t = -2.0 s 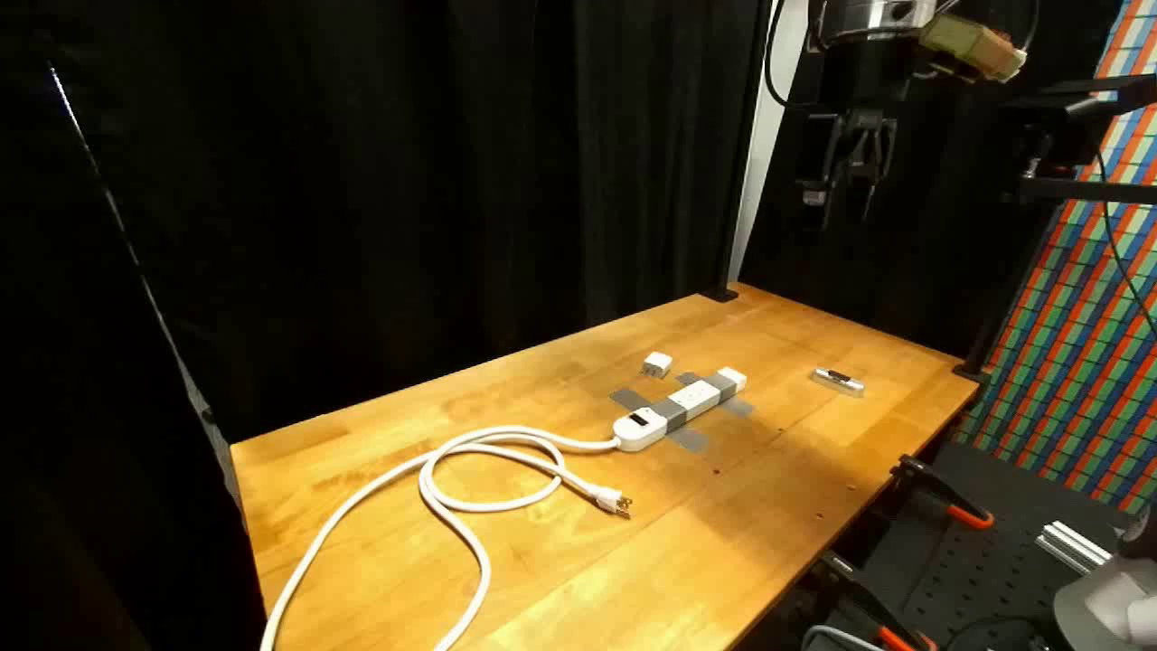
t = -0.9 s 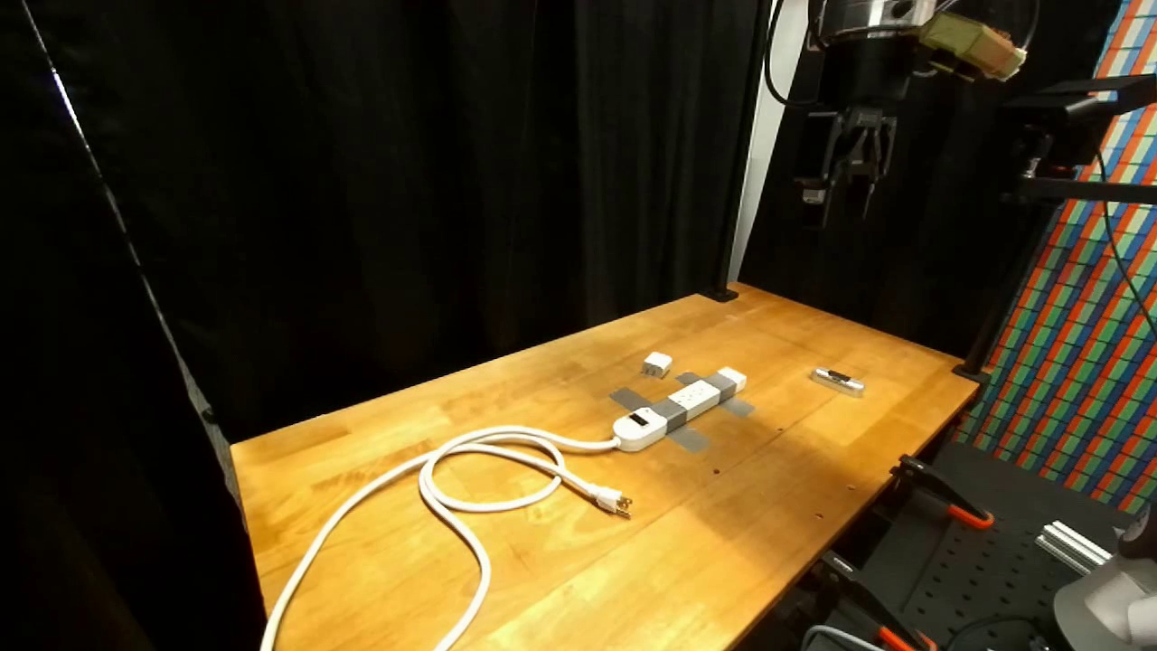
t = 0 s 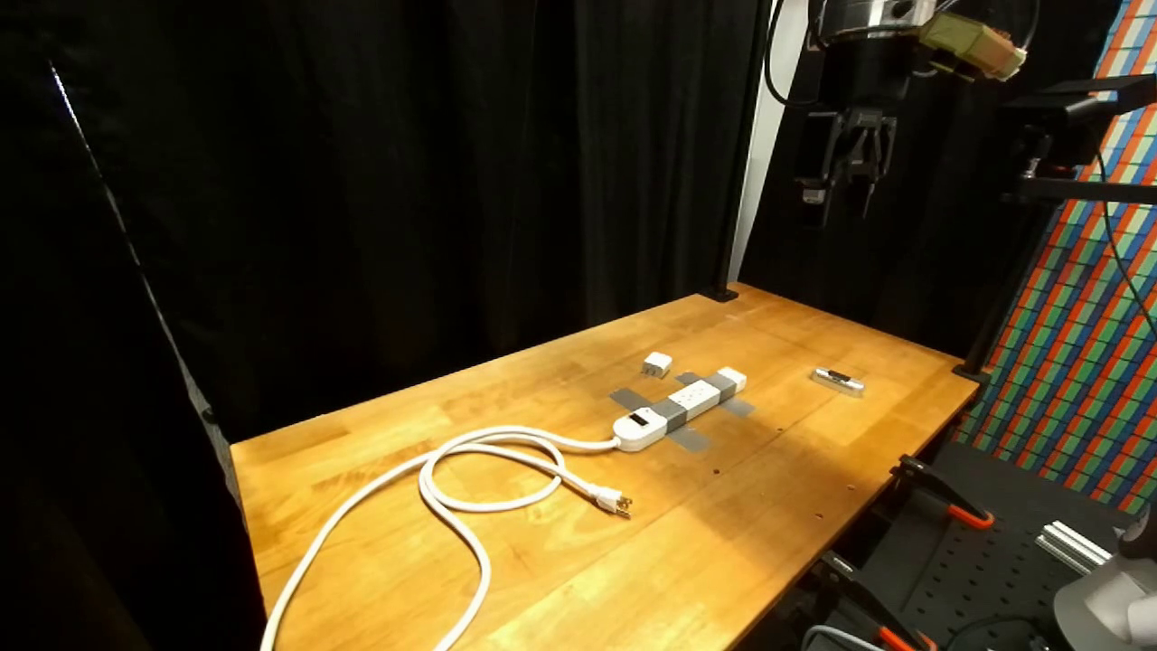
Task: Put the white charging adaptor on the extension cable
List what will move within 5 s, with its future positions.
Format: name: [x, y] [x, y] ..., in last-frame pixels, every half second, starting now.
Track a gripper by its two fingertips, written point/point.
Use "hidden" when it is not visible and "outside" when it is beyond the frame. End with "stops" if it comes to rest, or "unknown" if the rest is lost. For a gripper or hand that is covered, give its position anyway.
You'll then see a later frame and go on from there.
gripper: [852, 218]/[815, 227] [852, 218]/[815, 227] [852, 218]/[815, 227] [851, 220]/[815, 229] [834, 220]/[805, 226] [813, 223]/[805, 224] [811, 218]/[798, 221] [815, 201]/[780, 207] [817, 197]/[779, 203] [769, 217]/[747, 226] [714, 261]/[712, 274]

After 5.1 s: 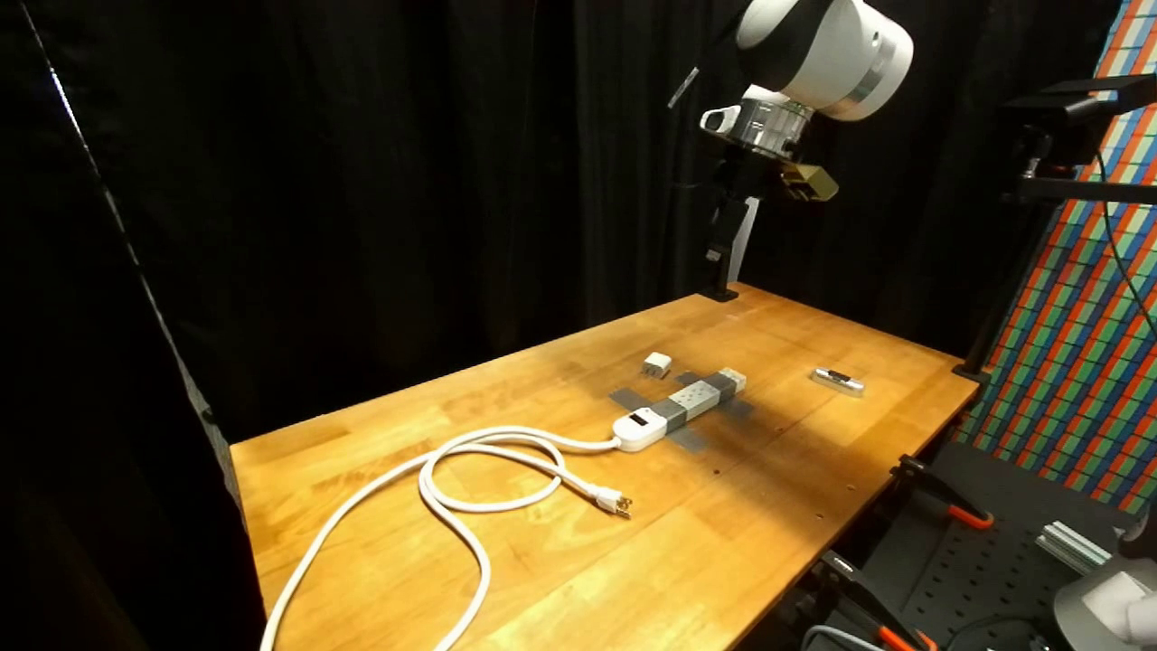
gripper: [701, 263]/[704, 276] [657, 279]/[675, 289] [665, 349]/[698, 355] [671, 381]/[716, 384] [651, 333]/[694, 338] [650, 330]/[693, 336] [645, 330]/[686, 339] [640, 336]/[676, 350] [636, 350]/[671, 366] [640, 363]/[664, 374] [644, 364]/[663, 372]

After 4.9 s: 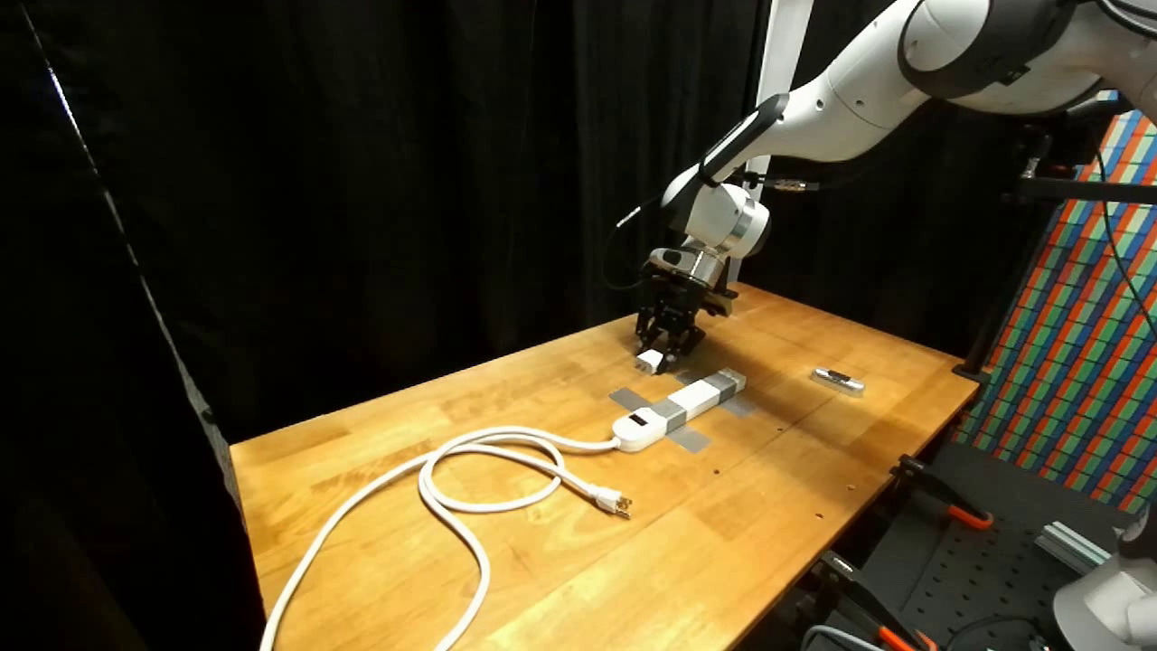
white charging adaptor: [649, 362] [671, 351] [674, 325] [677, 330] [687, 331] [691, 335] [694, 346] [701, 361] stops
gripper: [643, 364]/[661, 373] [667, 354]/[687, 360] [669, 327]/[690, 330] [666, 323]/[688, 330] [682, 333]/[705, 343] [684, 329]/[706, 340] [689, 339]/[710, 352] [698, 357]/[718, 369] stops

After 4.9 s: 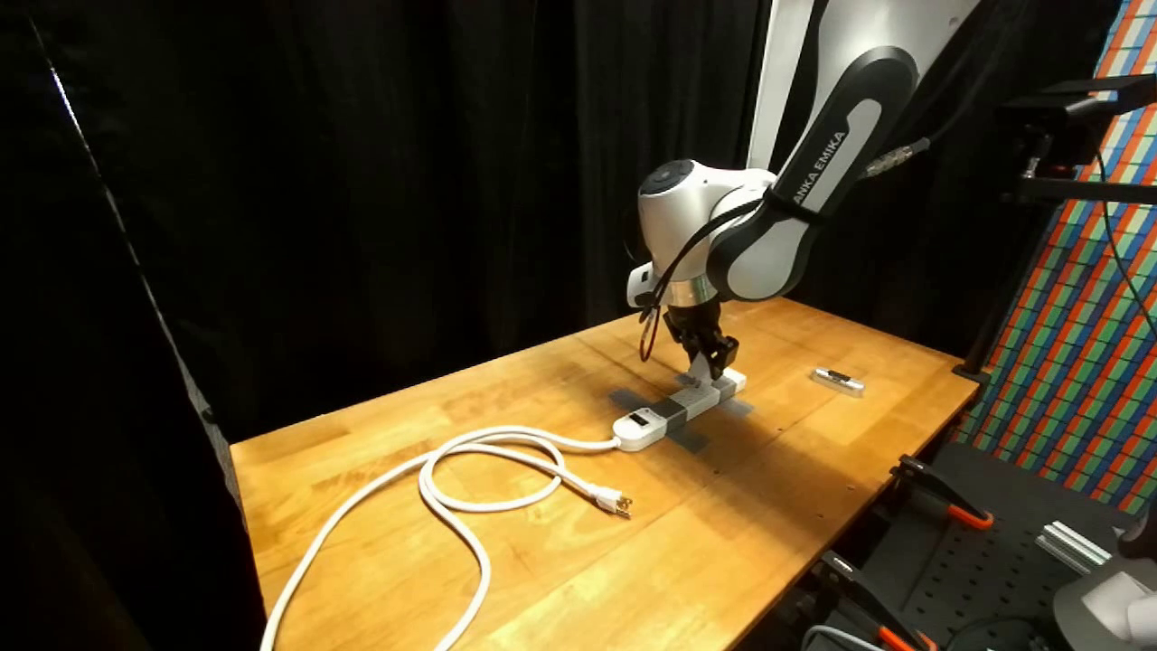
gripper: [696, 363]/[716, 375] [697, 365]/[717, 377] [697, 369]/[718, 380] [696, 370]/[717, 381] [694, 370]/[716, 380] [693, 370]/[715, 380] [692, 370]/[715, 380] [690, 371]/[712, 380] [687, 375]/[709, 385] [688, 377]/[709, 388] [676, 390]/[703, 406]

